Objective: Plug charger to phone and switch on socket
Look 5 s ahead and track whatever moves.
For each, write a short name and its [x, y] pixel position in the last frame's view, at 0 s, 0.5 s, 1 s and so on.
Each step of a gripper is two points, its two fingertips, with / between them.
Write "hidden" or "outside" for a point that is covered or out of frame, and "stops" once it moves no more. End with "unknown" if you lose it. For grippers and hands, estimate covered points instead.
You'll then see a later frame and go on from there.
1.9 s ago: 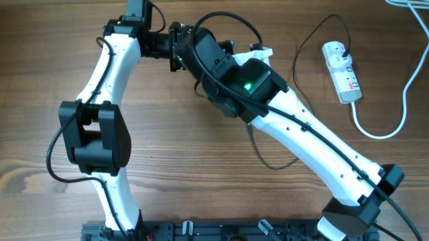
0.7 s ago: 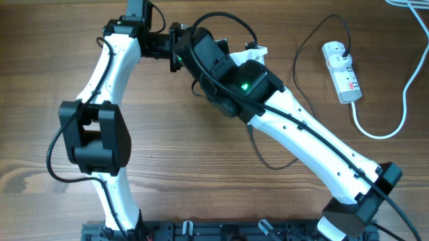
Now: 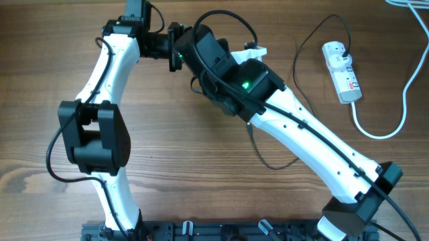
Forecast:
blue-screen Galaxy phone: hidden hidden [213, 61] [210, 62] [200, 67] [189, 74] stops
robot's left gripper: [213, 50]/[213, 48] [213, 50]/[213, 49] [214, 51]/[214, 50] [210, 56]/[210, 55] [198, 62]/[199, 61] [183, 68]/[183, 68] stops
robot's right gripper: [209, 55]/[209, 56] [207, 54]/[210, 65] [204, 50]/[217, 67] [260, 43]/[296, 68] [264, 90]/[303, 98] [244, 130]/[277, 130] [239, 137]/[265, 132] [247, 134]/[263, 131] [250, 134]/[262, 131] [250, 135]/[261, 132] [246, 137]/[255, 134]

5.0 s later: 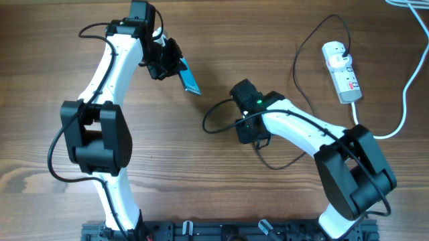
blue-screen Galaxy phone: [188, 75] [189, 75] [189, 75] [189, 75] [190, 74] [195, 70] [211, 59] [225, 56] [233, 54] [236, 55] [239, 56]
black charger cable: [302, 96] [302, 96] [302, 96] [302, 96] [302, 96] [301, 95] [293, 91] [288, 89] [286, 89] stops
robot's left gripper: [185, 70]/[185, 69] [185, 70]/[186, 69] [185, 69]/[186, 68] [185, 69]/[186, 68] [185, 69]/[186, 68] [193, 64]/[194, 63] [211, 50]/[212, 50] [232, 52]/[233, 52] [236, 46]/[236, 46] [236, 46]/[236, 46] [243, 49]/[243, 49]
robot's right gripper: [246, 137]/[255, 134] [248, 136]/[256, 134] [248, 137]/[256, 135] [249, 136]/[254, 135] [251, 135]/[253, 135] [250, 135]/[250, 135] [244, 112]/[244, 112] [241, 114]/[242, 114] [236, 110]/[237, 110] [233, 108]/[233, 108] [233, 106]/[234, 106]

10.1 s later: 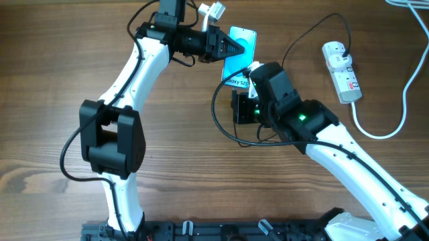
robot's right gripper: [234, 103]/[234, 103] [234, 103]/[234, 103] [234, 102]/[234, 102] [234, 102]/[234, 102] [234, 102]/[234, 102] [233, 102]/[233, 102] [232, 101]/[233, 101] [231, 98]/[232, 98] [231, 97]/[232, 97] [231, 97]/[232, 97] [232, 94]/[235, 94]

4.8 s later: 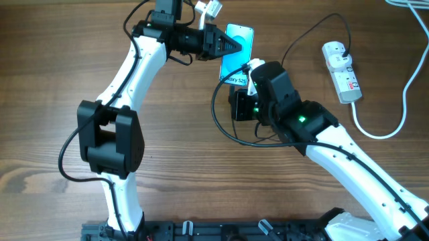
blue-screen Galaxy phone: [237, 54] [243, 63] [236, 69] [228, 79] [231, 94] [233, 96] [234, 97] stops
black charger cable: [284, 84] [284, 88] [283, 89] [282, 92] [285, 97] [286, 97] [287, 98] [288, 98] [289, 98] stops
robot's left gripper: [240, 50]/[241, 50] [246, 57]/[246, 57] [238, 59]/[239, 59] [231, 74]/[231, 74] [234, 90]/[234, 89] [237, 94]/[238, 94] [237, 92]/[238, 92] [237, 92]/[240, 91] [234, 94]/[238, 93] [228, 95]/[238, 93] [227, 95]/[238, 93]
robot's right gripper: [232, 96]/[233, 96] [242, 75]/[250, 75] [246, 96]/[271, 98] [257, 108]/[293, 111] [260, 108]/[296, 111] [258, 110]/[294, 113] stops

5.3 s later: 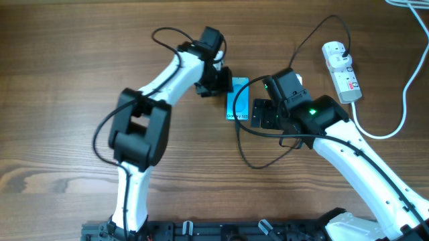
robot's left gripper: [218, 92]/[232, 90] [176, 59]/[208, 50] stops
robot's right gripper: [257, 112]/[292, 115] [257, 113]/[292, 116] [312, 48]/[348, 62] [378, 38]/[398, 67] [381, 54]/[398, 82] [363, 65]/[378, 91] [356, 64]/[373, 89] [357, 66]/[374, 91] [354, 70]/[371, 94] [354, 70]/[371, 94] [352, 68]/[370, 91]

